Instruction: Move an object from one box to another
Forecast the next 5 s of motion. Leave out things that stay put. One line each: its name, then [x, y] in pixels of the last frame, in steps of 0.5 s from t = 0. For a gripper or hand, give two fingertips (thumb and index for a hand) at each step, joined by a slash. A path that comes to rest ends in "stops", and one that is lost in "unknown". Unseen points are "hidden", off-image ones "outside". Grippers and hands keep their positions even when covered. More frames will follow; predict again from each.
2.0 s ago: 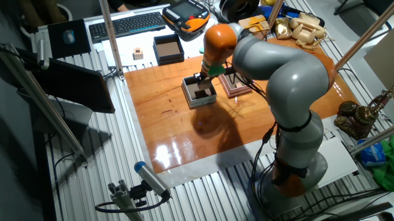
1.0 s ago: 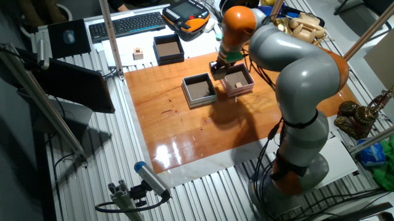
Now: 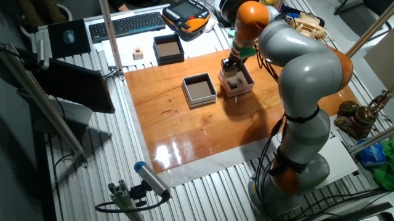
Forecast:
gripper: [225, 70]/[234, 68] [227, 71]/[236, 69] [229, 72]/[238, 70] [230, 72]/[239, 70] [230, 72]/[239, 70] [232, 71]/[241, 68] [232, 72]/[241, 69] [231, 74]/[240, 72] stops

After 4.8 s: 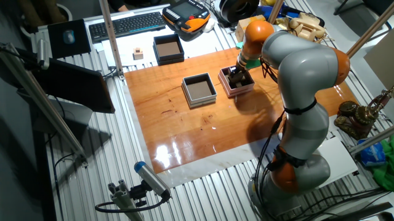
gripper: [231, 76]/[239, 74] [230, 76]/[239, 74] [230, 77]/[239, 74] [231, 77]/[239, 75] [230, 77]/[239, 75] [230, 78]/[239, 76] [230, 78]/[240, 75] [230, 76]/[241, 74] [233, 72]/[242, 70] [237, 69]/[240, 68] [239, 68]/[239, 68]

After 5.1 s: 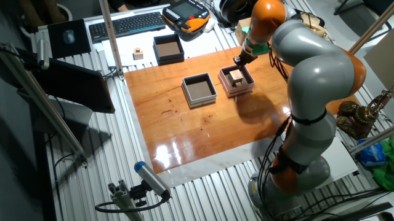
human hand: outside outside [139, 3]/[137, 6] [138, 4]/[137, 8] [141, 7]/[140, 13] [144, 8]/[144, 15] [145, 9]/[144, 15] [144, 9]/[143, 15] [141, 2]/[137, 6] [135, 7]/[134, 10] [136, 8]/[134, 10]

